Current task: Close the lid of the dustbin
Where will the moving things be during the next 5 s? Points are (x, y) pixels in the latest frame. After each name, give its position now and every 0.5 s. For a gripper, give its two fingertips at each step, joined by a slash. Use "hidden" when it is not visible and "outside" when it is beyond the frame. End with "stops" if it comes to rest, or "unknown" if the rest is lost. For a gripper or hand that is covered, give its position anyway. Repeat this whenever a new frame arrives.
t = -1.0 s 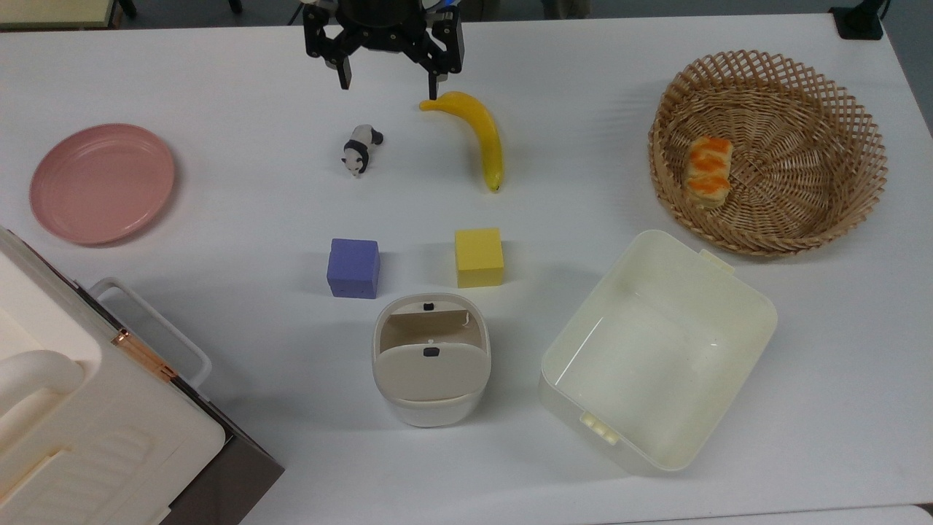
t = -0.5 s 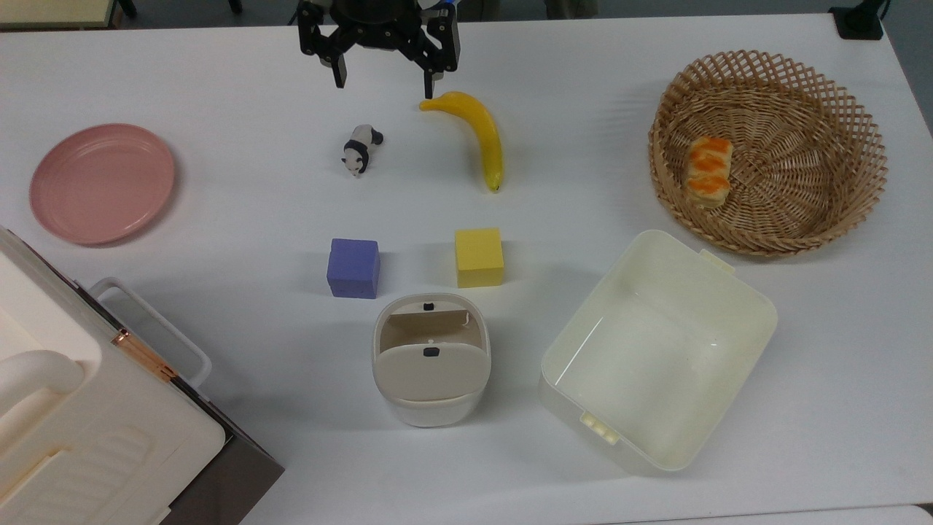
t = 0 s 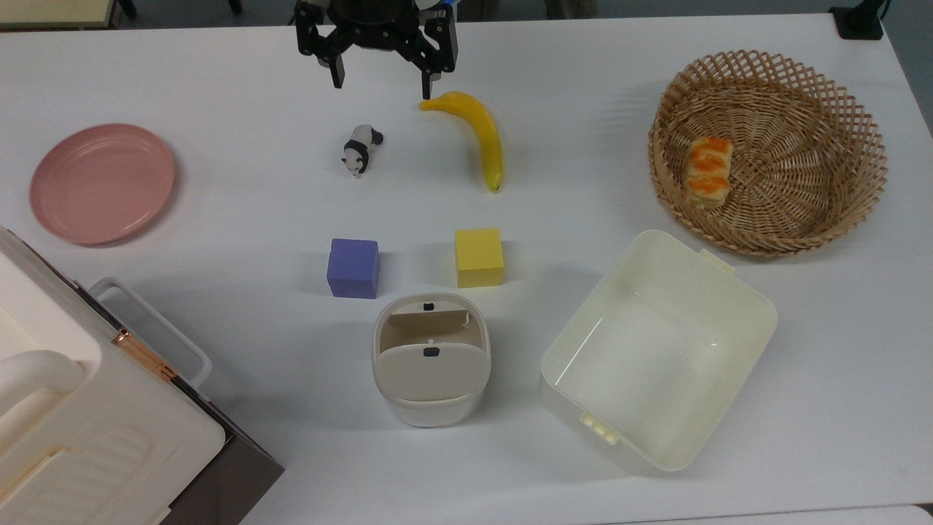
gripper: (344, 85)/(424, 95) (338, 85)/(418, 95) (338, 85)/(417, 95) (337, 86)/(417, 97) (334, 92)/(414, 102) (346, 130)/(401, 136) (382, 215)/(386, 216) (419, 337)/(420, 337) (451, 377)/(452, 377) (449, 374)/(450, 374) (440, 324)/(441, 324)

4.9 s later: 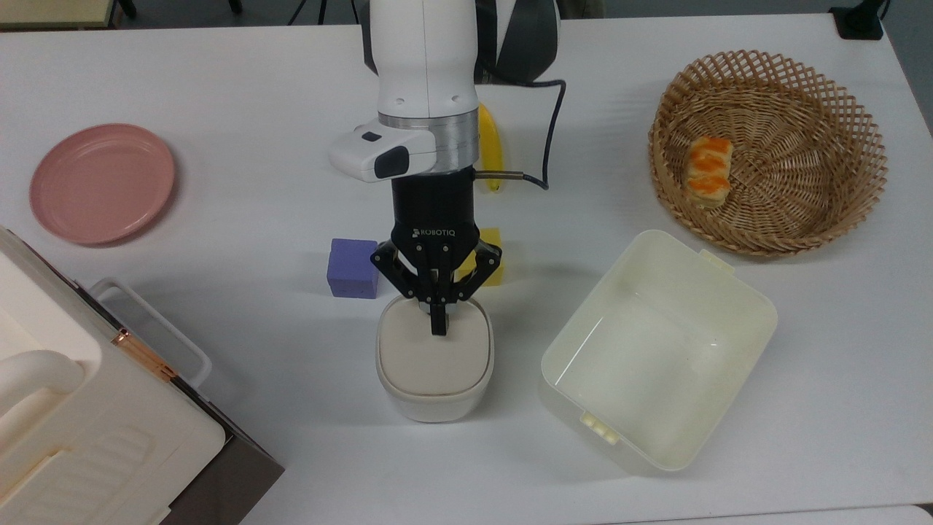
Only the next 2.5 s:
gripper: (441, 331)/(441, 332) (448, 315)/(448, 316) (454, 314)/(455, 314) (439, 222)/(450, 222) (395, 118)/(439, 117) (356, 105)/(433, 104)

